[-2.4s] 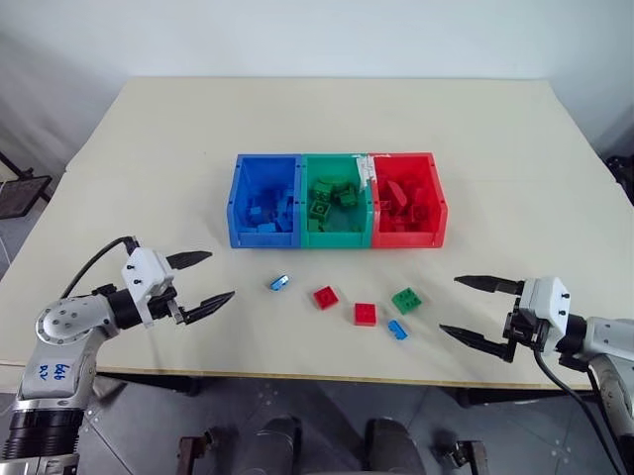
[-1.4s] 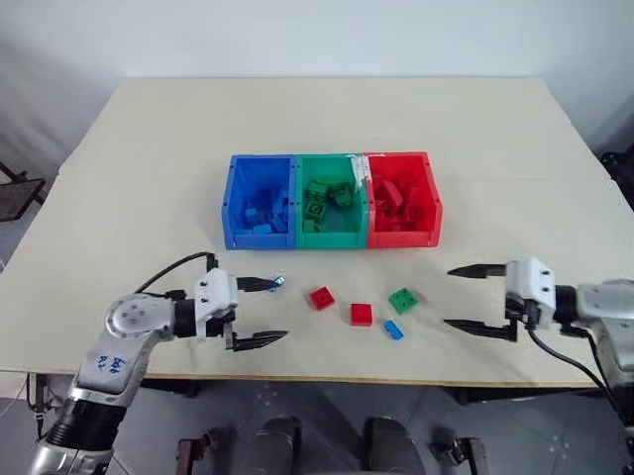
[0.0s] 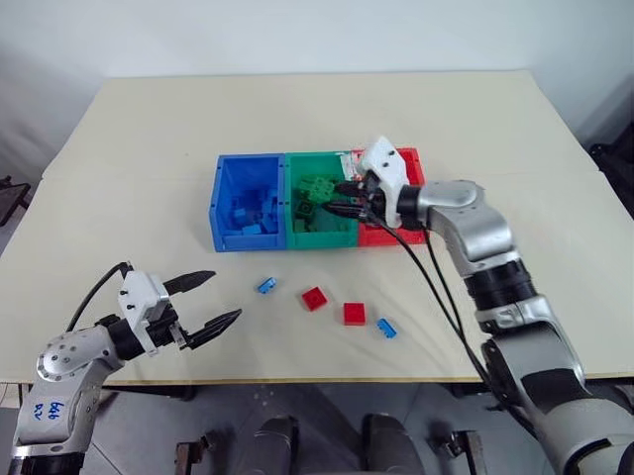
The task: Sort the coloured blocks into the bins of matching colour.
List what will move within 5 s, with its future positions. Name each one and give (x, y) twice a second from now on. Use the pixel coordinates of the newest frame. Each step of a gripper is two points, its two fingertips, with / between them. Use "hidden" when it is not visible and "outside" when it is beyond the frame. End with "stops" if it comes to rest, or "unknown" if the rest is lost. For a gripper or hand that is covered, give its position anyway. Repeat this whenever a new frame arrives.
green square block: (321, 190) (329, 212) (325, 218) (328, 219) hidden hidden hidden hidden (316, 219) stops
small blue block: (386, 328) (391, 330) (387, 327) (389, 329) (347, 289) (293, 239) (245, 205) (235, 210) (226, 216) stops
red square block: (354, 314) (358, 315) (354, 313) (357, 314) (355, 315) (352, 315) (348, 314) (347, 313) (347, 312) (359, 270) (375, 217)
left gripper: (216, 273)/(242, 310) (237, 272)/(258, 315) (289, 282)/(297, 332) (259, 288)/(269, 335) (231, 288)/(248, 329) (208, 286)/(233, 322) (195, 287)/(225, 320) (234, 279)/(255, 318) (272, 270)/(284, 316) (256, 280)/(271, 324) (239, 283)/(258, 326)
right gripper: (332, 187)/(322, 206) (372, 206)/(359, 244) (462, 289)/(445, 332) (417, 313)/(401, 355) (355, 277)/(342, 310) (298, 232)/(287, 252) (266, 206)/(258, 222) (356, 245)/(347, 277) (447, 284)/(435, 332) (418, 244)/(405, 283) (402, 201)/(385, 229)

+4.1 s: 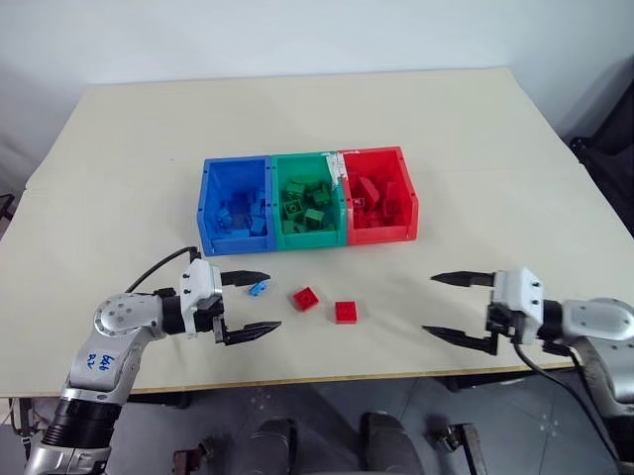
green square block: (313, 219) (316, 219) (320, 219) (323, 219) (327, 219) (317, 219) (317, 219) (310, 219) (309, 219) (310, 219) (315, 219)
small blue block: (224, 216) (227, 215) (230, 215) (233, 214) (237, 214) (227, 216) (227, 216) (220, 217) (218, 217) (219, 217) (224, 216)
red square block: (346, 312) (362, 259) (379, 207) (388, 209) (393, 221) (383, 219) (383, 219) (376, 219) (375, 219) (376, 218) (381, 219)
red square block: (305, 299) (308, 299) (310, 299) (312, 299) (316, 300) (308, 299) (308, 300) (302, 301) (299, 302) (299, 304) (317, 281)
left gripper: (270, 277)/(281, 323) (253, 280)/(269, 324) (235, 284)/(256, 326) (234, 281)/(256, 323) (251, 276)/(270, 321) (252, 270)/(268, 316) (203, 304)/(228, 341) (212, 292)/(237, 332) (211, 293)/(236, 332) (212, 297)/(236, 336) (231, 286)/(253, 329)
right gripper: (430, 278)/(421, 327) (415, 235)/(401, 273) (399, 192)/(381, 219) (405, 191)/(387, 218) (424, 246)/(410, 290) (403, 267)/(397, 315) (305, 277)/(317, 321) (308, 292)/(312, 311) (311, 284)/(318, 312) (298, 292)/(305, 316) (314, 270)/(315, 294)

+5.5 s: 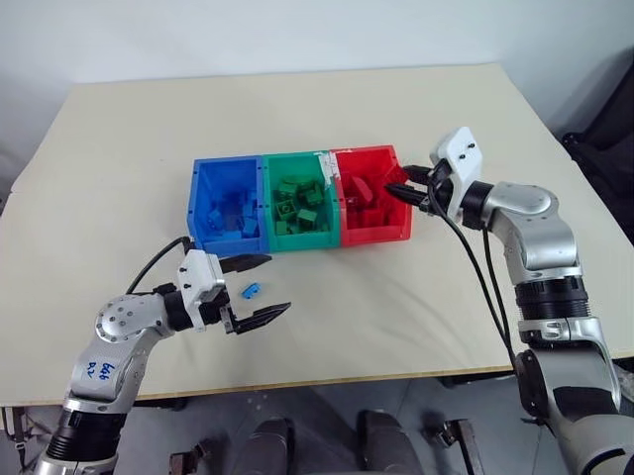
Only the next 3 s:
green square block: (306, 219) (308, 219) (314, 219) (318, 219) stops
small blue block: (215, 218) (217, 217) (224, 216) (229, 215) (229, 215) (232, 215) (235, 216)
red square block: (372, 218) (374, 220) (380, 221) (384, 221) (385, 221) stops
red square block: (396, 177) (372, 218) (379, 219) (383, 220) stops
small blue block: (251, 290) (252, 290) (257, 287) (261, 287) (258, 279) (247, 237) (236, 195)
left gripper: (272, 257)/(291, 303) (229, 270)/(251, 309) (160, 295)/(190, 331) (207, 288)/(233, 319) (257, 270)/(278, 292) (244, 231)/(261, 245) (231, 192)/(245, 199)
right gripper: (401, 168)/(384, 186) (386, 199)/(371, 243) (400, 270)/(398, 321) (399, 277)/(395, 332) (396, 269)/(387, 326) (412, 241)/(392, 293) (428, 213)/(397, 260)

